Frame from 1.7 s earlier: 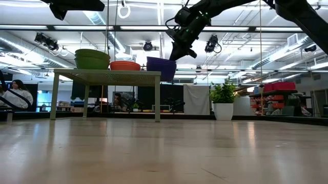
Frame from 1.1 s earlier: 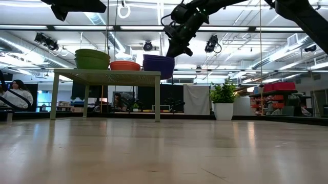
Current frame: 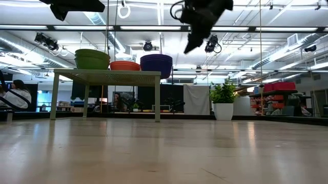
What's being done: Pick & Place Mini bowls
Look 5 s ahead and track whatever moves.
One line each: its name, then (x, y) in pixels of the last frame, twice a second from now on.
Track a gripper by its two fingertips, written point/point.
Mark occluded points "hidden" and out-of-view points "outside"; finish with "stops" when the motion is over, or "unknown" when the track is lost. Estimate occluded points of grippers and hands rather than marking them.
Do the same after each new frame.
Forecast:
robot's left gripper: (104, 8)/(104, 8) (105, 8)/(105, 8) (105, 8)/(105, 8) (105, 8)/(105, 8) (104, 8)/(104, 8) (108, 13)/(108, 13) (108, 17)/(108, 17) (103, 37)/(103, 37) (83, 45)/(83, 45) (76, 19)/(76, 19) (79, 31)/(79, 31)
robot's right gripper: (186, 49)/(185, 52) (175, 64)/(175, 64) (170, 57)/(170, 57) (176, 50)/(177, 51) (226, 33)/(226, 33) (263, 22)/(263, 23) (253, 39)/(253, 39) (252, 53)/(252, 54) stops

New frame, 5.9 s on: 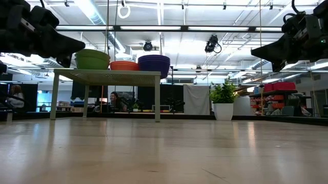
robot's right gripper: (252, 53)/(252, 53) (254, 48)/(254, 48) (267, 40)/(267, 40) (265, 41)/(264, 41) stops

